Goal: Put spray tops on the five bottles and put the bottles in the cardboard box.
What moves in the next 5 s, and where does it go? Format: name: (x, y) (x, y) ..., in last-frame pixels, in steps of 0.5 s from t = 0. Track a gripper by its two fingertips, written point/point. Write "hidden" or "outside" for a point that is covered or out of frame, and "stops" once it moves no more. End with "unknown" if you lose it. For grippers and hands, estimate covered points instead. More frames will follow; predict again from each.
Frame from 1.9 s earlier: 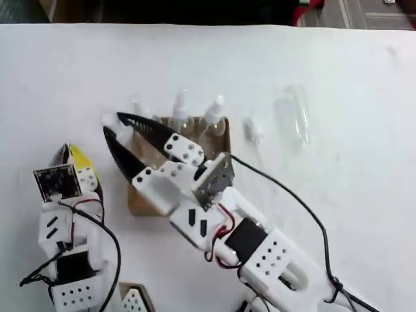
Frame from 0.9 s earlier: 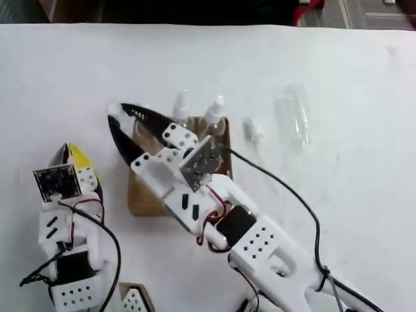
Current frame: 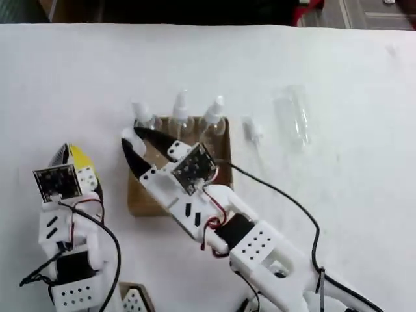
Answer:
white spray top: (136, 145) (140, 149) (146, 159) stops
clear plastic bottle: (297, 117) (297, 117) (297, 117) (297, 117) (297, 117) (297, 117) (298, 116) (298, 116) (320, 73) (207, 111) (170, 157)
left gripper: (66, 143)/(70, 143) (66, 143)/(70, 143) (66, 143)/(70, 143) (67, 144)/(70, 144) (67, 144)/(71, 144) (67, 144)/(71, 144) (67, 144)/(71, 144) (67, 144)/(71, 144) (64, 142)/(73, 140) (61, 136)/(99, 134) (101, 139)/(142, 144)
right gripper: (122, 138)/(134, 127) (130, 134)/(146, 121) (143, 123)/(170, 103) (279, 106)/(312, 98) (308, 129)/(336, 128) (299, 142)/(321, 142) (300, 143)/(317, 143) (300, 144)/(313, 144) (327, 110)/(342, 104) (222, 146)/(238, 132) (202, 184)/(214, 164)

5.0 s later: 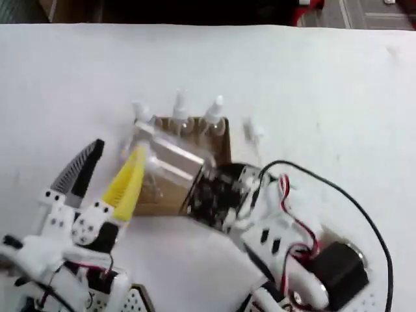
clear plastic bottle: (170, 157) (185, 171) (212, 140) (202, 150) (201, 166) (204, 181) (205, 192) (199, 192) (195, 194) (196, 192) (198, 189)
left gripper: (101, 139)/(142, 144) (112, 141)/(150, 146) (65, 140)/(106, 140) (35, 156)/(63, 140) (33, 160)/(57, 141) (35, 160)/(60, 141) stops
right gripper: (202, 184)/(214, 164) (213, 203)/(226, 182) (236, 174)/(253, 158) (224, 172)/(234, 157) (216, 178)/(223, 164) (211, 184)/(216, 170) (207, 188)/(210, 175) (199, 188)/(202, 175) (193, 191)/(196, 178) (197, 187)/(200, 174) (198, 183)/(202, 170)

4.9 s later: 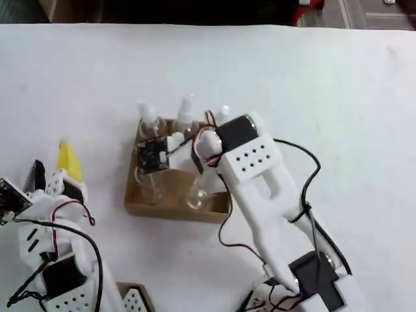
right gripper: (200, 183)/(203, 170) (194, 183)/(196, 170) (192, 185)/(195, 172) (191, 186)/(193, 168) (199, 167)/(204, 145) (247, 127)/(262, 113) (265, 112)/(284, 109) (251, 123)/(269, 120) (249, 124)/(265, 121) (255, 118)/(269, 115) (261, 112)/(272, 110)

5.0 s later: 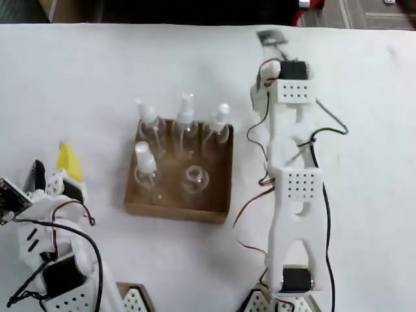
white spray top: hidden hidden hidden (221, 79) (211, 99) (202, 120) (202, 124) (194, 133) (198, 131) (195, 122) (197, 125)
right gripper: (261, 112)/(272, 110) (285, 68)/(298, 67) (276, 66)/(294, 58) (207, 62)/(227, 56) (198, 83)/(216, 76) (190, 105)/(206, 96) (190, 110)/(206, 101) (185, 122)/(200, 112) (187, 118)/(203, 109) (183, 106)/(198, 98) (185, 110)/(200, 103)

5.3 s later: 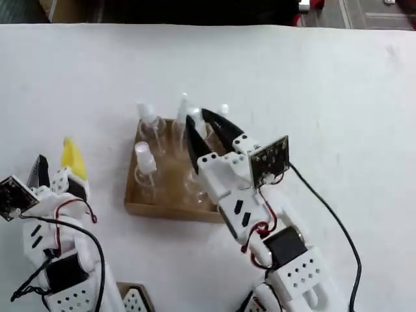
white spray top: (199, 129) (196, 135) (195, 140) (196, 146) (198, 154) (198, 155) (193, 163) (191, 171) (194, 174) stops
left gripper: (40, 154)/(66, 136) (40, 153)/(66, 135) (40, 153)/(66, 136) (40, 153)/(66, 136) (40, 153)/(66, 136) (40, 153)/(66, 136) (40, 153)/(66, 136) (40, 153)/(66, 136) (40, 153)/(66, 136) (40, 153)/(66, 136) (16, 129)/(21, 129)
right gripper: (188, 115)/(202, 109) (187, 123)/(200, 116) (185, 129)/(199, 122) (186, 136)/(200, 128) (190, 145)/(205, 138) (190, 148)/(205, 140) (185, 155)/(199, 148) (181, 161)/(197, 151) (183, 162)/(202, 148) (210, 147)/(244, 125) (322, 178)/(334, 174)

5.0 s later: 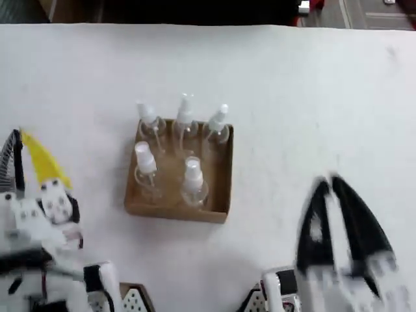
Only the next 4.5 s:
left gripper: (16, 129)/(21, 129) (30, 157)/(36, 158) (44, 185)/(50, 187) (60, 183)/(65, 184) (77, 185)/(82, 185) (90, 197)/(95, 197) (93, 201)/(98, 202) stops
right gripper: (322, 178)/(334, 174) (326, 211)/(337, 207) (329, 244)/(339, 240) (287, 203)/(295, 202) (261, 177)/(268, 177) (272, 197)/(280, 198) (271, 214)/(278, 214) stops

